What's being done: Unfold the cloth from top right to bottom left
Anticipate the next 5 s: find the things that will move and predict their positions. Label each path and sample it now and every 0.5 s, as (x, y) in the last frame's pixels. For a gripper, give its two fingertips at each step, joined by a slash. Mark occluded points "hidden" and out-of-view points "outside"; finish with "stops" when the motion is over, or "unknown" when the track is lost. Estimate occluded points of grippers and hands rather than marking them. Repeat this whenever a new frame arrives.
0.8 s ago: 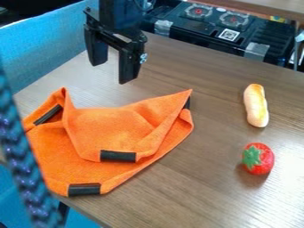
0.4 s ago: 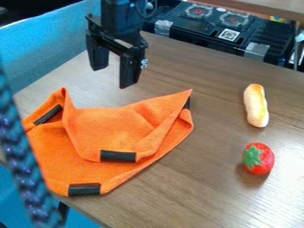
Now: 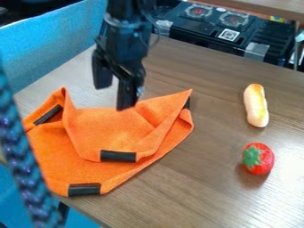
orange cloth with black clips: (104, 139) (104, 139) (104, 139) (104, 139) (104, 139) (105, 136) (106, 130) (107, 126) (107, 121) (108, 114) (109, 106)
black robot gripper: (103, 87)/(125, 108) (116, 106)/(120, 137) (116, 116)/(112, 148) (119, 127)/(112, 159) (120, 142)/(116, 162) (119, 123)/(119, 131) (120, 80)/(120, 87) (120, 67)/(122, 72) (121, 54)/(123, 58) (117, 47)/(120, 49) (110, 42)/(113, 44)

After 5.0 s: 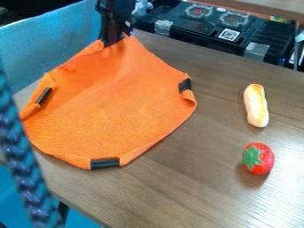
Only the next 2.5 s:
black robot gripper: (110, 42)/(113, 44) (101, 40)/(117, 52) (96, 44)/(116, 57) (96, 76)/(117, 86) (98, 87)/(118, 101) (99, 90)/(118, 104)

